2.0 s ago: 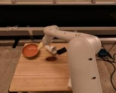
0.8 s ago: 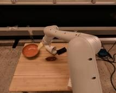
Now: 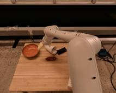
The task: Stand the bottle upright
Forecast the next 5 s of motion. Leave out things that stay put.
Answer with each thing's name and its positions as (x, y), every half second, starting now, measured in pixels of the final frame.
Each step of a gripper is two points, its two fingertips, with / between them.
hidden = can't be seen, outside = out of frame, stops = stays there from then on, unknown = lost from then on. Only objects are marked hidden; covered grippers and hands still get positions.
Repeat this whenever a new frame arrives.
robot's right gripper: (38, 50)/(48, 47) (38, 50)/(48, 47) (38, 52)/(49, 48) (43, 58)/(54, 54) (43, 59)/(54, 54) (43, 59)/(54, 54) (50, 60)/(60, 56) (59, 64)/(70, 61) (62, 69)/(74, 68) (67, 72)/(79, 73) (66, 72)/(79, 73)

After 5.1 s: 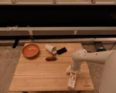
white labelled bottle: (72, 79) (72, 79) (72, 79) (72, 79) (73, 79) (74, 76) (71, 68) (68, 60) (68, 56) (68, 53) (67, 51)
robot's right gripper: (67, 72)/(79, 72) (67, 72)/(78, 72) (68, 73)/(79, 71) (69, 73)/(80, 71) (70, 74)/(77, 73) (72, 71)/(73, 70) (69, 62)/(69, 61) (65, 55)/(66, 55) (64, 50)/(65, 50) (65, 48)/(65, 47) (65, 47)/(65, 46)

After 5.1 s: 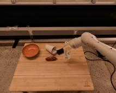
white labelled bottle: (67, 50) (66, 50) (66, 51) (66, 51) (66, 54) (66, 55) (66, 55) (66, 56) (67, 57) (67, 58) (67, 58)
robot's right gripper: (64, 47)/(64, 46) (64, 47)/(64, 46) (63, 47)/(64, 46) (64, 47)/(64, 46) (65, 51)/(65, 50) (65, 51)/(65, 50) (64, 51)/(65, 50) (62, 55)/(66, 49) (61, 58)/(68, 48) (62, 58)/(68, 48) (64, 57)/(70, 47)

